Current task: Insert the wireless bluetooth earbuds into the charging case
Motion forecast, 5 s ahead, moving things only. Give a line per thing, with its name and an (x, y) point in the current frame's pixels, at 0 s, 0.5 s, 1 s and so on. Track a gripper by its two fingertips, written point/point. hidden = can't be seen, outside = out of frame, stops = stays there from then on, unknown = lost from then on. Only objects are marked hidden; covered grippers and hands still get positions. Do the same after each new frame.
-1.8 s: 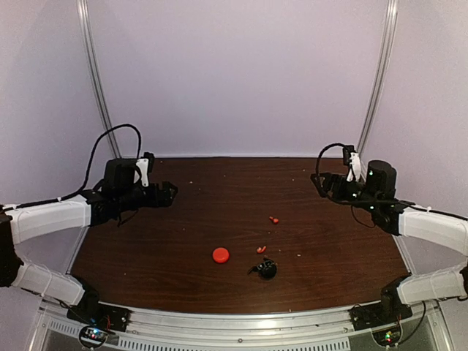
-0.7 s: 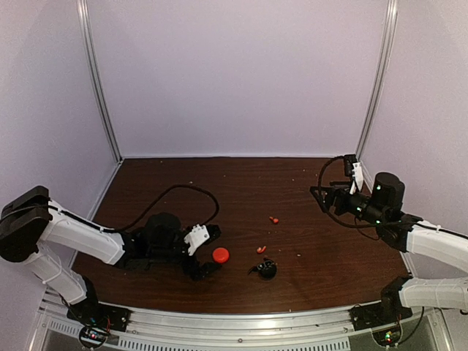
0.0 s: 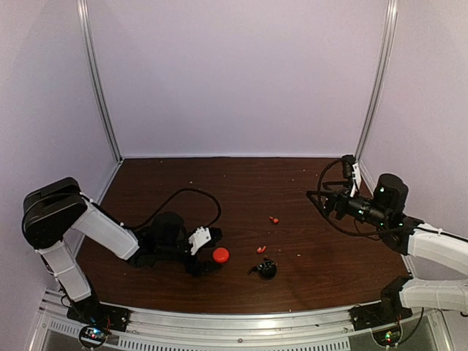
red charging case: (221, 255) (220, 256) (220, 253) (222, 248) (225, 260) (232, 263) (234, 263) (244, 236) (242, 227) (239, 224) (237, 227)
robot's left gripper: (214, 246)/(221, 267) (220, 248)/(224, 263) (220, 248)/(223, 261) (223, 243)/(221, 255) (231, 257)/(225, 268) (238, 259)/(233, 267) (239, 260)/(236, 268) (221, 213)/(218, 242) (233, 228)/(233, 249) (240, 231)/(240, 245) (242, 230)/(241, 245)
robot's right gripper: (307, 194)/(322, 185) (303, 199)/(317, 186) (290, 214)/(303, 194) (258, 253)/(266, 219) (245, 275)/(245, 247) (237, 276)/(235, 256) (236, 267)/(236, 258) (243, 244)/(245, 235) (243, 224)/(244, 216) (237, 231)/(238, 223) (236, 234)/(237, 225)

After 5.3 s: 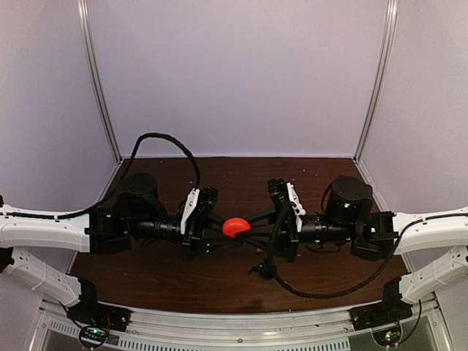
red charging case: (236, 228) (237, 231) (239, 233) (239, 233) (240, 233) (240, 233) (239, 231) (239, 233) (237, 237) (231, 240) (223, 240)
robot's left gripper: (242, 235)/(242, 243) (242, 236)/(242, 245) (245, 239)/(244, 248) (246, 235)/(245, 253) (246, 235)/(246, 250) (246, 233)/(246, 248) (246, 236)/(246, 243) (246, 237)/(246, 245) (243, 244)/(243, 253) (235, 247)/(235, 256) (228, 243)/(228, 252)
robot's right gripper: (236, 234)/(237, 226) (238, 240)/(239, 224) (239, 236)/(239, 226) (239, 238)/(240, 229) (239, 237)/(240, 229) (239, 237)/(240, 228) (238, 236)/(239, 228) (240, 235)/(242, 218) (246, 219)/(249, 203) (254, 209)/(261, 186) (277, 194)/(290, 186)

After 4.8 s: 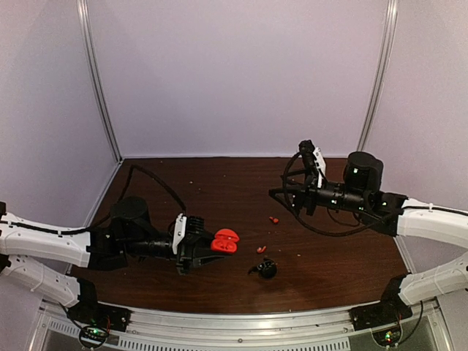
red charging case: (224, 241) (219, 240) (214, 236) (213, 234) (210, 232) (206, 232) (201, 229) (203, 231) (211, 236) (217, 238) (220, 237)
red earbud: (274, 220) (274, 220) (274, 220) (274, 220) (274, 220) (274, 219) (271, 221) (267, 234) (262, 227) (252, 236) (230, 235)
robot's left gripper: (231, 245)/(231, 254) (225, 244)/(225, 252) (220, 239)/(221, 248) (220, 237)/(220, 246) (217, 235)/(218, 244) (214, 235)/(215, 243) (208, 232)/(210, 240) (207, 232)/(209, 240) (216, 242)/(217, 250) (221, 242)/(222, 250) (226, 240)/(227, 248)
robot's right gripper: (270, 192)/(281, 177) (277, 211)/(289, 204) (274, 219)/(285, 212) (274, 223)/(282, 217) (274, 223)/(282, 217) (271, 221)/(278, 216) (270, 223)/(272, 221) (262, 234)/(264, 231) (262, 220)/(262, 216) (258, 240)/(256, 236) (233, 239)/(232, 233)

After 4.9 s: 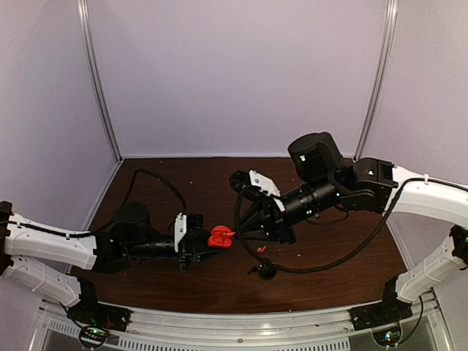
red charging case: (220, 237) (221, 238) (205, 225) (192, 215) (189, 215) (188, 214) (185, 213) stops
red earbud: (230, 234) (230, 239) (258, 224) hidden hidden hidden (241, 241) (241, 241) (241, 241) (241, 243) (240, 247)
robot's left gripper: (225, 241)/(226, 249) (227, 242)/(227, 250) (211, 229)/(213, 236) (198, 219)/(201, 225) (196, 218)/(199, 224) (194, 217)/(197, 223) (192, 216)/(195, 222) stops
robot's right gripper: (235, 237)/(235, 232) (233, 243)/(233, 238) (255, 231)/(258, 229) (248, 238)/(251, 236) (242, 236)/(255, 230) (238, 245)/(247, 240) (220, 248)/(228, 241) (243, 228)/(250, 218) (243, 229)/(251, 224) (237, 239)/(244, 234) (227, 252)/(233, 245)

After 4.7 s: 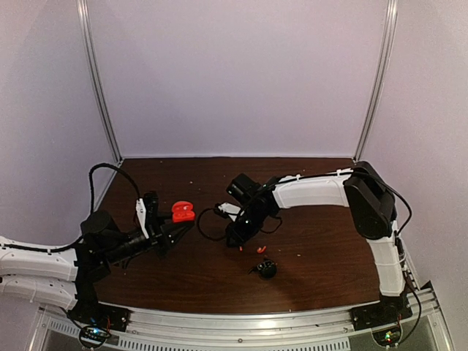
red charging case: (184, 212) (183, 212) (182, 211) (182, 211) (182, 211) (183, 212) (185, 212) (189, 213) (194, 216) (192, 212) (192, 207)
red earbud: (240, 246) (240, 248) (239, 250) hidden hidden hidden hidden (227, 186) (201, 205) (188, 211) (186, 208)
robot's left gripper: (189, 215)/(192, 221) (189, 215)/(192, 221) (188, 215)/(192, 221) (188, 215)/(192, 221) (188, 215)/(192, 221) (189, 215)/(192, 221) (188, 212)/(191, 218) (199, 219)/(201, 226) (203, 220)/(204, 228) (201, 213)/(203, 221) (201, 208)/(203, 216)
robot's right gripper: (229, 246)/(236, 240) (230, 251)/(237, 243) (234, 247)/(240, 237) (237, 255)/(241, 245) (237, 253)/(240, 247) (238, 252)/(239, 248) (237, 209)/(239, 206) (223, 192)/(225, 187) (195, 216)/(196, 210) (187, 213)/(188, 207) (187, 210)/(189, 205)

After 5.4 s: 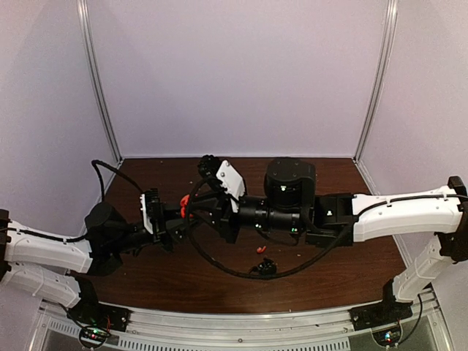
red charging case: (192, 206) (192, 205) (191, 203) (186, 204) (183, 205) stops
red earbud: (186, 207) (188, 207) (187, 206) (181, 207) (178, 209) stops
robot's left gripper: (202, 209)/(204, 216) (202, 208)/(204, 215) (201, 206)/(203, 213) (195, 206)/(198, 213) (191, 208)/(194, 214) stops
robot's right gripper: (187, 208)/(190, 203) (188, 210)/(191, 205) (185, 213)/(194, 199) (217, 193)/(237, 162) (251, 221)/(266, 205) (258, 255)/(269, 239) (256, 250)/(266, 234) (259, 250)/(268, 236) (260, 243)/(269, 232) (262, 239)/(272, 231) (259, 247)/(268, 242)

